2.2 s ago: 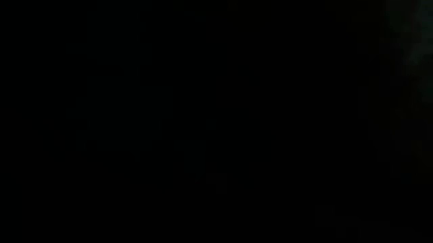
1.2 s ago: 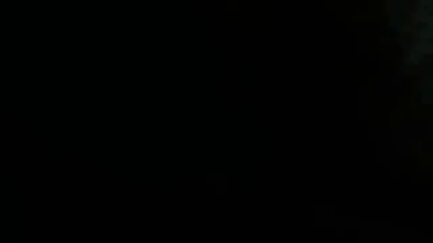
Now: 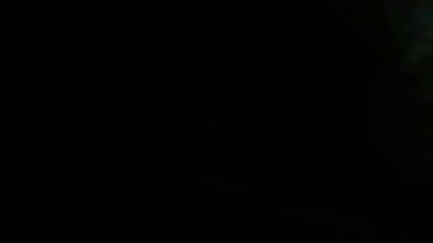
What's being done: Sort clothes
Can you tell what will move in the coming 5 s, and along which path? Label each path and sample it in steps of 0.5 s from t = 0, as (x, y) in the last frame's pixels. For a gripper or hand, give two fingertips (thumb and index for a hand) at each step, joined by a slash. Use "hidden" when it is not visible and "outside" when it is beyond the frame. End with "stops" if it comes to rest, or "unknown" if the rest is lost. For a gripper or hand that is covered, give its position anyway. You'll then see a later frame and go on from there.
dark blue cloth: (216, 122) (216, 122) (216, 122) (216, 122) (216, 122) (216, 122) (216, 122) (213, 123) (211, 124) (198, 130) (189, 135)
human hand: outside outside outside outside outside outside outside outside outside (355, 103)/(367, 80) (309, 93)/(322, 66)

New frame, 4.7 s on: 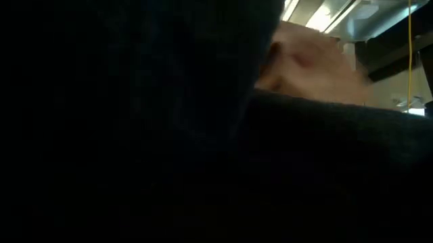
human hand: (355, 103)/(367, 80) (277, 86)/(292, 57) (302, 55)/(304, 7) (286, 51)/(290, 19) outside outside outside outside outside outside outside

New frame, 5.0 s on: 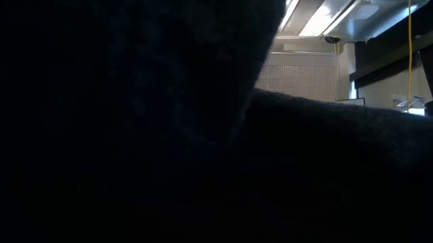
robot gripper: outside (260, 95)/(315, 103) (232, 114)/(270, 127) (227, 132)/(258, 145) (227, 148)/(247, 158) (236, 150)/(245, 154) (247, 130)/(255, 134) (272, 58)/(281, 60) (273, 59)/(284, 62) (274, 60)/(287, 64) (258, 70)/(274, 77)

